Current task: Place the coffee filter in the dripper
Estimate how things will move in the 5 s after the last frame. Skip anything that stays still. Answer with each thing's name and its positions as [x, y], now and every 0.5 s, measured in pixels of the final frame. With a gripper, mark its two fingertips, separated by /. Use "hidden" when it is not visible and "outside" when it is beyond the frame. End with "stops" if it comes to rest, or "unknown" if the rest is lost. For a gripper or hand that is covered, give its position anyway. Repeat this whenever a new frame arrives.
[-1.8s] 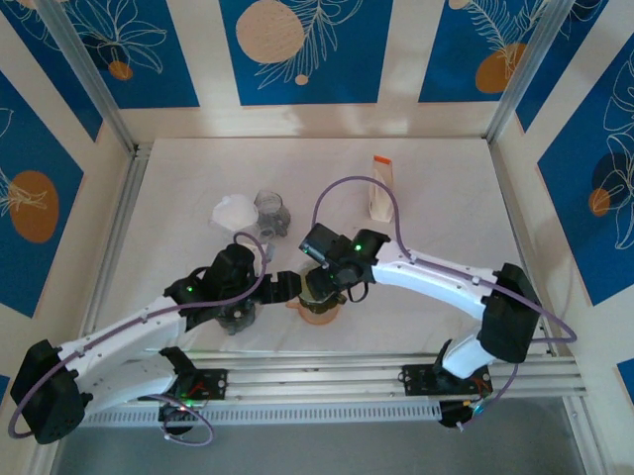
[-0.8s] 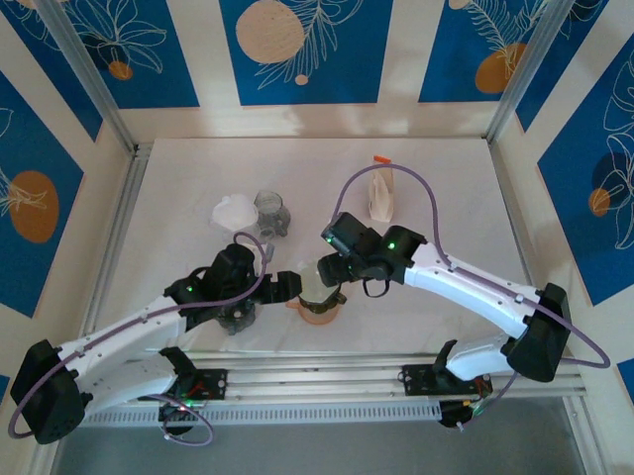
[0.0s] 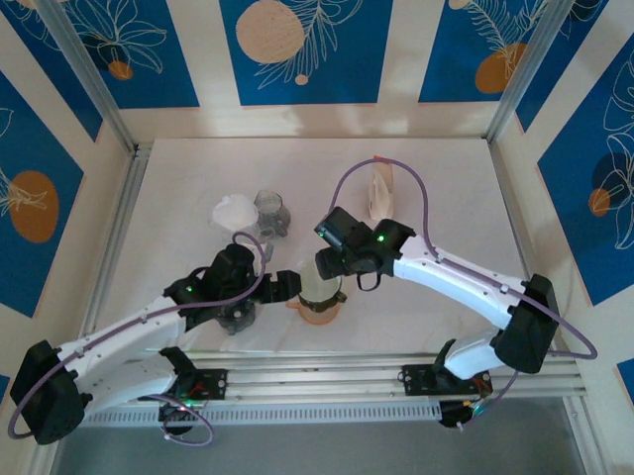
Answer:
orange cup: [317, 306] [317, 306] [317, 306] [317, 306] [317, 306] [317, 306] [317, 306] [317, 306] [314, 303] [304, 287] [297, 274]
dark green dripper: [320, 288] [320, 288] [320, 288] [320, 288] [320, 288] [320, 288] [320, 288] [320, 288] [317, 284] [306, 268] [298, 253]
white paper filter: [318, 280] [318, 280] [318, 280] [318, 280] [318, 280] [318, 280] [318, 280] [318, 280] [315, 276] [304, 259] [297, 243]
robot's left gripper: [278, 287]/[301, 284] [275, 288]/[300, 284] [269, 276]/[295, 273] [244, 288]/[272, 287] [267, 309]/[283, 311] [277, 320]/[292, 323] [258, 312]/[271, 314] [242, 311]/[255, 311] [234, 312]/[247, 312] [212, 314]/[226, 312] [206, 313]/[227, 309]
robot's right gripper: [327, 264]/[353, 256] [331, 260]/[357, 252] [342, 265]/[369, 258] [361, 299]/[385, 293] [358, 320]/[376, 315] [350, 332]/[365, 327] [338, 334]/[348, 332] [328, 330]/[336, 329] [323, 318]/[330, 318] [312, 300]/[318, 302] [306, 285]/[312, 287]

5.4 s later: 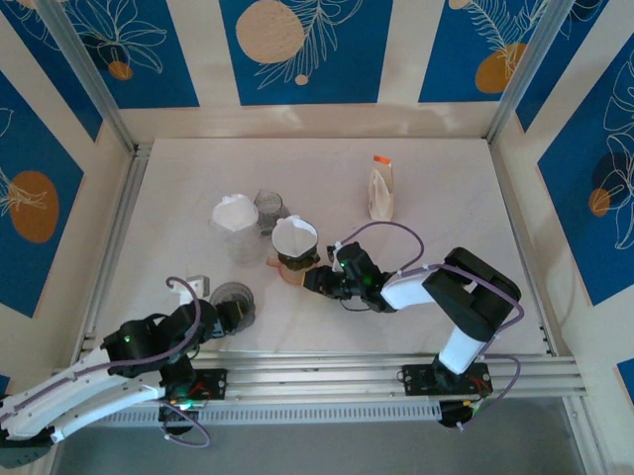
grey glass mug: [271, 214] [271, 214] [271, 214] [271, 214] [271, 214] [271, 214] [271, 212] [281, 211] [315, 224] [350, 237] [341, 294]
robot's left gripper: [211, 310]/[234, 306] [211, 303]/[243, 300] [211, 300]/[245, 298] [211, 299]/[245, 296] [211, 299]/[246, 297] [210, 300]/[245, 297] [210, 301]/[245, 297] stops
robot's right gripper: [304, 280]/[311, 282] [334, 264]/[351, 268] [323, 185]/[342, 187] [288, 180]/[304, 180] [278, 190]/[291, 190] [276, 199]/[284, 199] [281, 200]/[282, 200] [296, 193]/[296, 193] [342, 190]/[342, 190] [366, 227]/[367, 227] [357, 282]/[357, 282]

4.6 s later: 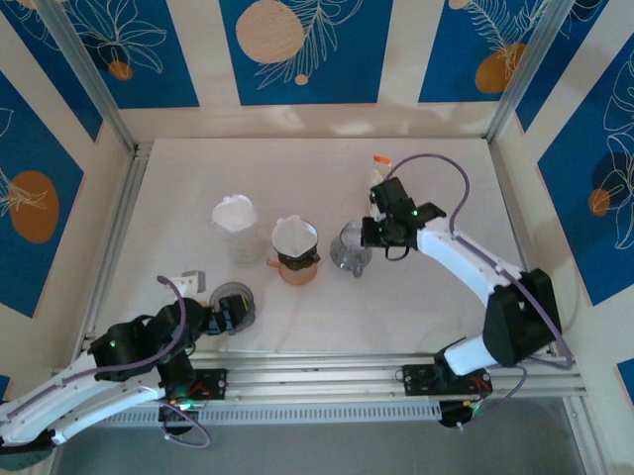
grey glass mug: [351, 248] [339, 305] [326, 305] [321, 302] stops
grey transparent dripper: [233, 308] [233, 308] [233, 308] [233, 308] [233, 308] [236, 307] [252, 305] [268, 302] [299, 291] [317, 285] [319, 283]
robot's left gripper: [208, 302]/[240, 298] [207, 302]/[240, 299] [208, 302]/[241, 299] [208, 302]/[241, 300] [201, 306]/[226, 301] [204, 317]/[218, 311] [221, 310]/[222, 310] [244, 298]/[245, 298] [286, 288]/[287, 288] [301, 278]/[301, 278] [301, 275]/[302, 275]
robot's right gripper: [368, 236]/[369, 236] [355, 287]/[355, 287] [340, 288]/[341, 288] [330, 285]/[335, 284] [325, 281]/[343, 276] [329, 275]/[348, 269] [335, 277]/[355, 272] [351, 273]/[371, 270] [361, 271]/[381, 269] [370, 274]/[391, 272] [373, 274]/[393, 273]

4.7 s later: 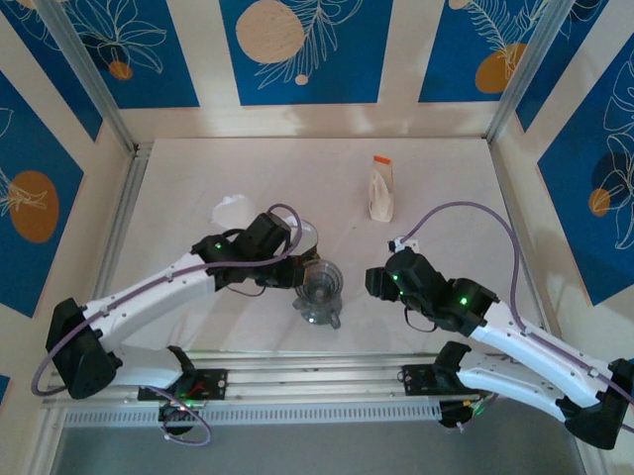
white paper filter: [379, 193] [379, 193] [379, 193] [379, 193] [379, 193] [379, 193] [379, 193] [379, 193] [380, 193] [375, 207] [366, 232]
robot's left gripper: [301, 277]/[302, 277] [299, 273]/[309, 273] [294, 266]/[315, 266] [264, 260]/[295, 262] [243, 289]/[272, 289] [241, 294]/[270, 294] [240, 295]/[270, 295] [240, 294]/[270, 294] [240, 294]/[270, 294] [241, 292]/[270, 292] [240, 286]/[270, 288]
robot's right gripper: [372, 273]/[392, 272] [373, 276]/[394, 274] [371, 276]/[392, 275] [368, 261]/[389, 261] [372, 201]/[389, 203] [376, 183]/[386, 183] [378, 174]/[386, 173] [380, 177]/[387, 176] [383, 179]/[384, 179] [391, 184]/[391, 184] [373, 216]/[373, 216]

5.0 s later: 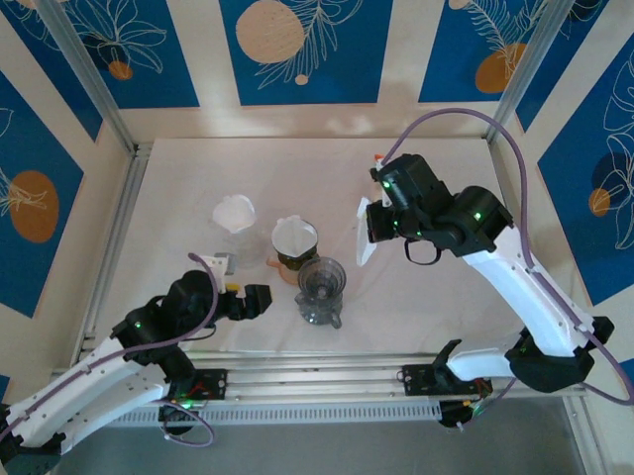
white paper filter: [366, 232] [347, 254] [329, 277] [329, 275] [329, 273] [329, 272] [329, 272] [328, 270] [325, 271] [320, 275] [320, 276]
robot's left gripper: [240, 287]/[270, 288] [238, 287]/[268, 289] [237, 287]/[267, 290] [237, 287]/[267, 290] [238, 288]/[268, 291] [238, 287]/[268, 290] [237, 287]/[266, 290] [237, 286]/[266, 288] [251, 276]/[280, 279] [267, 269]/[295, 273] [277, 271]/[302, 274]
robot's right gripper: [373, 215]/[374, 215] [342, 254]/[343, 254] [337, 254]/[337, 254] [332, 254]/[332, 254] [320, 248]/[340, 245] [336, 250]/[359, 247] [332, 263]/[350, 263] [339, 262]/[340, 262] [336, 264]/[337, 264] stops

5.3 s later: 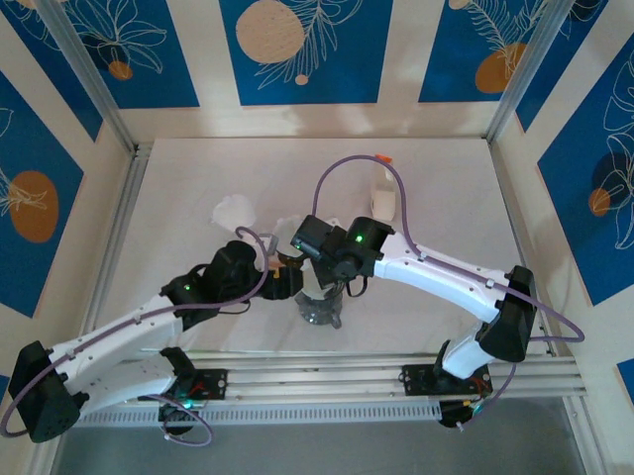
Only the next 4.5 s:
robot's right gripper: [334, 268]/[335, 267] [331, 265]/[353, 257] [341, 280]/[362, 272] [328, 269]/[355, 262] [325, 276]/[351, 268] [327, 280]/[352, 273] [326, 282]/[350, 274] [326, 282]/[350, 274] [328, 275]/[354, 268] [344, 272]/[369, 267]

